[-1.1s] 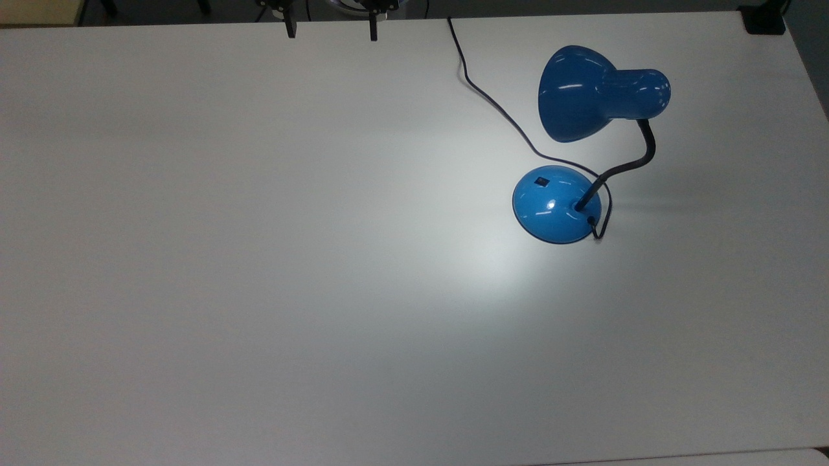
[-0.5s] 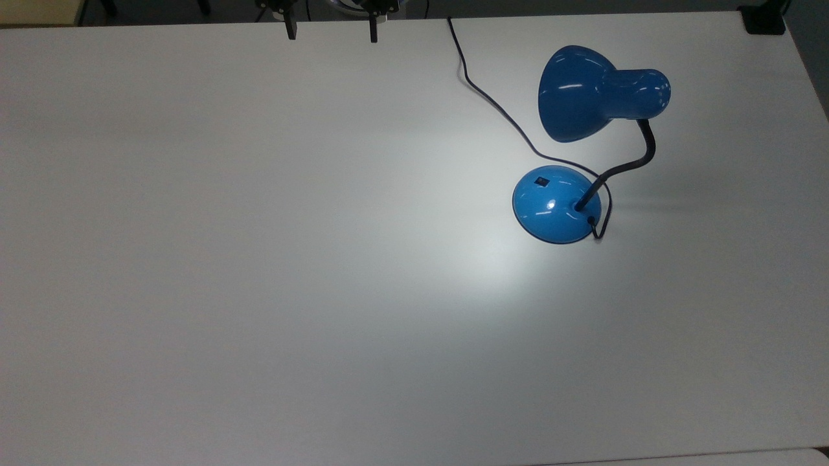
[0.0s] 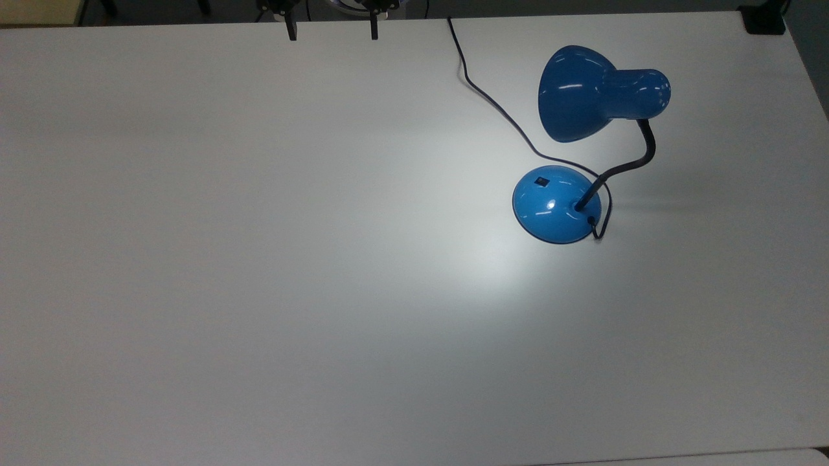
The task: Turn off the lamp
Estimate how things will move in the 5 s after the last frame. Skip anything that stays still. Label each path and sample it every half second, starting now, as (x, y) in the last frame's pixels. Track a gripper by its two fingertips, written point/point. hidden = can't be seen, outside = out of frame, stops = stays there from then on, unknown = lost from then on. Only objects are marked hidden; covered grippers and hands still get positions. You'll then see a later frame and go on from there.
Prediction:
robot gripper: (293, 39)/(374, 38) (314, 52)/(384, 33) (396, 60)/(417, 53) (470, 104)/(475, 103) (512, 148)/(517, 148) (527, 171)/(532, 171) (530, 178)/(535, 178) (532, 184)/(537, 184) (529, 190)/(534, 190) stops

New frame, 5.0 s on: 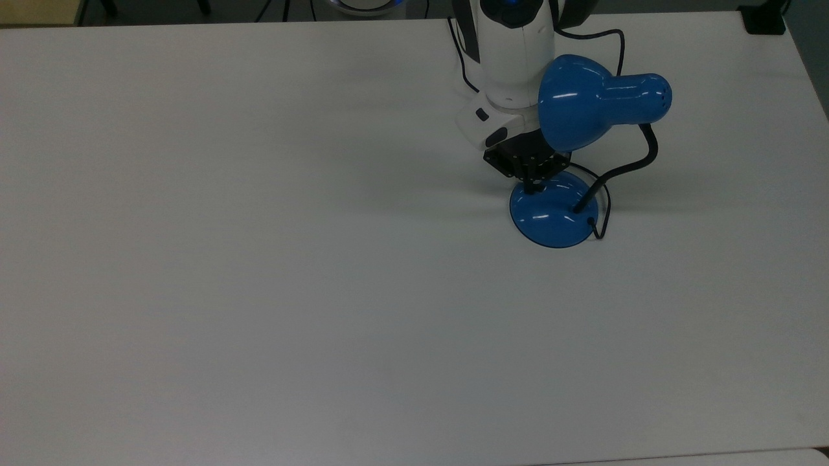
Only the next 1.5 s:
robot gripper: (527, 193)/(532, 193) (514, 182)/(519, 182) (466, 141)/(481, 142) (407, 95)/(457, 100)

